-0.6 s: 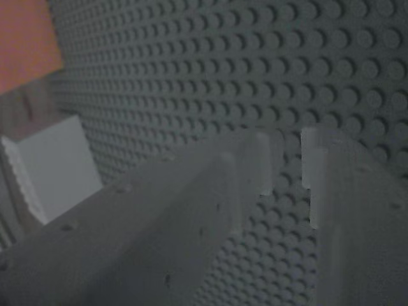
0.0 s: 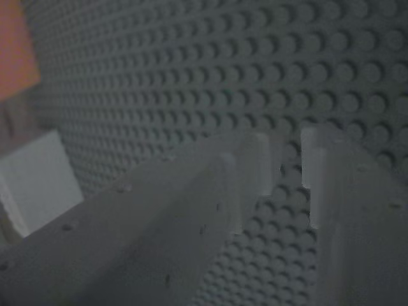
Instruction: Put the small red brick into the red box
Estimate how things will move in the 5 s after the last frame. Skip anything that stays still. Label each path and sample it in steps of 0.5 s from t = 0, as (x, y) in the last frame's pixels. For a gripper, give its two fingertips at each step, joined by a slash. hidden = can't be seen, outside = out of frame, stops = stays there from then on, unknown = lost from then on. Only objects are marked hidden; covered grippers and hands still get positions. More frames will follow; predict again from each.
small red brick: hidden hidden hidden (229, 78) (240, 102) (251, 126) (262, 150) (261, 151) (265, 127) (277, 65) hidden
white gripper: (280, 149)/(304, 152) (250, 148)/(304, 152) (220, 147)/(304, 151) (190, 145)/(304, 151) (199, 146)/(305, 151) (209, 147)/(305, 151) (218, 148)/(306, 151) (218, 148)/(306, 151) (224, 149)/(305, 151) (239, 150)/(304, 151) (253, 150)/(304, 151)

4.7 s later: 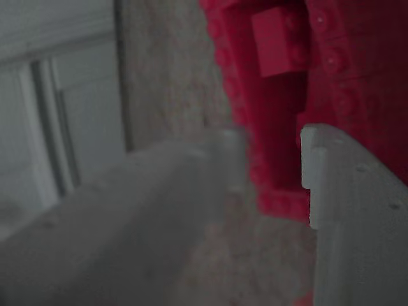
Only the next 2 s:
white gripper: (245, 150)/(303, 151) (258, 150)/(304, 151) (270, 149)/(304, 152) (280, 149)/(304, 152) (280, 149)/(304, 152)

